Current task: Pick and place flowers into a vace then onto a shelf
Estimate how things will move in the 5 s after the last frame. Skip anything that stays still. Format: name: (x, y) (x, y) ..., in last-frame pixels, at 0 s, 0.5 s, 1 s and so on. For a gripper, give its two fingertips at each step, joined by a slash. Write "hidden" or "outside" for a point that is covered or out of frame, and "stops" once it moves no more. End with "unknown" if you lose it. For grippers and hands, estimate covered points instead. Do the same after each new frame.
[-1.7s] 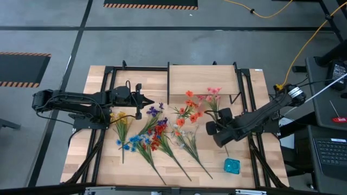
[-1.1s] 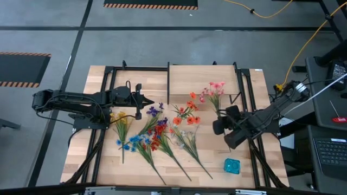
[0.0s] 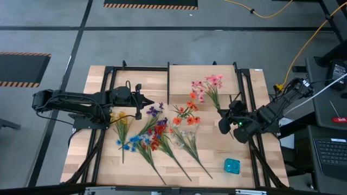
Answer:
pink flower bunch: (214, 99) (209, 95) (204, 92) (201, 89) (201, 89) (201, 89) (199, 90) (193, 93) (188, 95) (185, 96) (182, 97)
orange flower bunch: (185, 114) (185, 114) (184, 115) (184, 115) (184, 115) (184, 115) (184, 115) (182, 114) (180, 114) stops
robot's right gripper: (218, 111)/(218, 111) (213, 111)/(213, 111) (207, 104)/(207, 104) (204, 98)/(204, 98) (196, 95)/(196, 95) (196, 97)/(196, 97) (192, 100)/(192, 100) (189, 101)/(189, 101) (185, 102)/(185, 102) (184, 104)/(184, 103) (183, 104)/(183, 104)

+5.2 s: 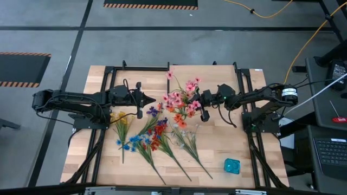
orange flower bunch: (178, 112) (178, 111) (178, 111) (179, 111) (180, 112) (181, 112) (184, 113) (188, 113) stops
robot's right gripper: (183, 105)/(183, 105) (183, 104)/(183, 104) (183, 106)/(183, 103) (184, 107)/(182, 101) (186, 106)/(184, 100) (186, 107)/(184, 100) (185, 103)/(184, 96) (186, 101)/(185, 94) (187, 101)/(186, 94) stops

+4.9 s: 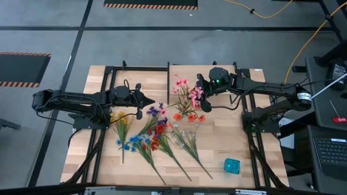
robot's left gripper: (155, 102)/(155, 102) (155, 102)/(155, 102) (155, 102)/(155, 102) (155, 102)/(155, 102) (155, 102)/(155, 102) (155, 102)/(155, 102) (155, 107)/(155, 107) (146, 113)/(146, 113) (126, 123)/(126, 123) (125, 123)/(126, 123) (118, 125)/(123, 128)
robot's right gripper: (187, 98)/(187, 95) (193, 93)/(192, 88) (204, 92)/(204, 88) (205, 91)/(205, 91) (204, 92)/(204, 92) (207, 94)/(207, 94) (209, 103)/(209, 103) (208, 106)/(208, 106) stops

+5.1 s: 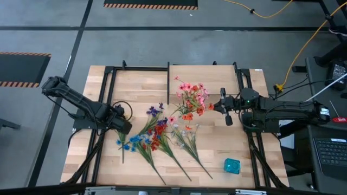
yellow flower bunch: (121, 131) (121, 131) (121, 131) (121, 131) (121, 131) (121, 131) (123, 130) (124, 124) (124, 116) (125, 108) (129, 98)
robot's left gripper: (117, 126)/(122, 128) (116, 130)/(122, 132) (117, 131)/(123, 133) (117, 135)/(123, 136) (117, 135)/(124, 135) (119, 137)/(126, 138) (122, 136)/(126, 137) (126, 131)/(126, 131) (125, 126)/(126, 126) (125, 119)/(126, 119) (131, 105)/(131, 106)

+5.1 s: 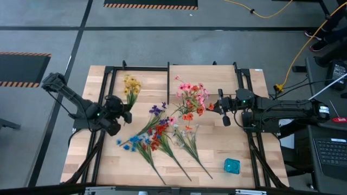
yellow flower bunch: (130, 96) (150, 96) (149, 101) (154, 103) (164, 101) (170, 100) (175, 99) (173, 100) stops
robot's left gripper: (132, 105)/(133, 105) (152, 104)/(152, 104) (157, 107)/(157, 107) (164, 107)/(164, 107) (177, 106)/(177, 107) (181, 107)/(181, 107) (183, 106)/(183, 107) (184, 107)/(184, 109) (183, 106)/(183, 112) (179, 106)/(179, 112) (177, 108)/(177, 114)

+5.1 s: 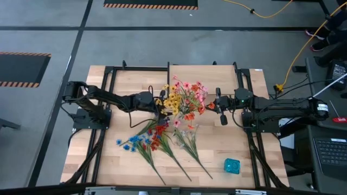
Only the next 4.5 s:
yellow flower bunch: (172, 102) (173, 102) (174, 101) (175, 101) (176, 101) (176, 101) (177, 101) (180, 101) stops
robot's left gripper: (178, 108)/(177, 114) (178, 105)/(178, 110) (178, 108)/(178, 108) (179, 108)/(179, 109) (180, 107)/(180, 108) (182, 104)/(182, 109) (182, 106)/(182, 107) stops

